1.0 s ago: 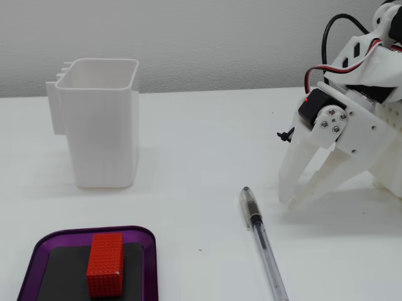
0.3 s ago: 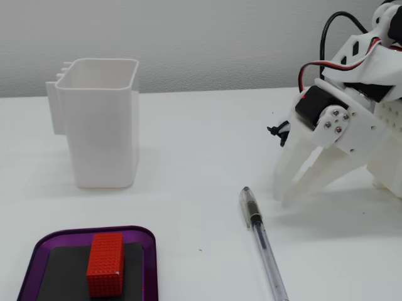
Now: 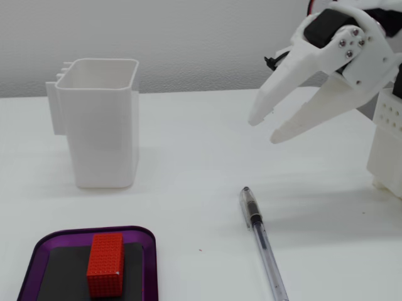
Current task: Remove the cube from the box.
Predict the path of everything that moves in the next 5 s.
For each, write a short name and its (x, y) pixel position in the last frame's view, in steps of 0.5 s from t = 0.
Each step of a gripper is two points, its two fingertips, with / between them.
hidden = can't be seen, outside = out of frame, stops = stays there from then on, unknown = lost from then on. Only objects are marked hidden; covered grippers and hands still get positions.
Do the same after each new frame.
red block: (106, 265) (106, 265) (106, 265) (106, 265) (106, 258) (105, 229) (103, 200) (112, 176) (164, 170) (208, 174) (224, 216)
white robot gripper: (252, 124)/(273, 142) (144, 186)/(208, 184) (77, 275)/(150, 263) (70, 260)/(135, 254) (85, 251)/(128, 248) (84, 219)/(127, 219) (84, 188)/(126, 190) (93, 162)/(134, 166) (144, 159)/(184, 160) (188, 165)/(226, 164) (206, 207)/(241, 205)

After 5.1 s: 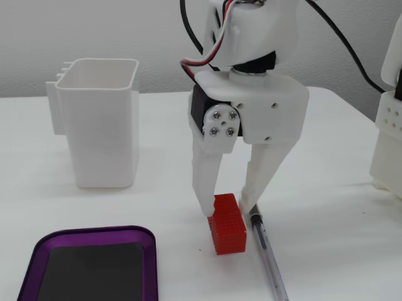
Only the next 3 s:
red block: (227, 224) (236, 231) stops
white robot gripper: (209, 215)/(244, 213) (168, 164)/(231, 169) (204, 164)/(256, 176) (240, 163)/(281, 182) (266, 178)/(292, 194) (283, 199)/(293, 207) (283, 199)/(293, 206)

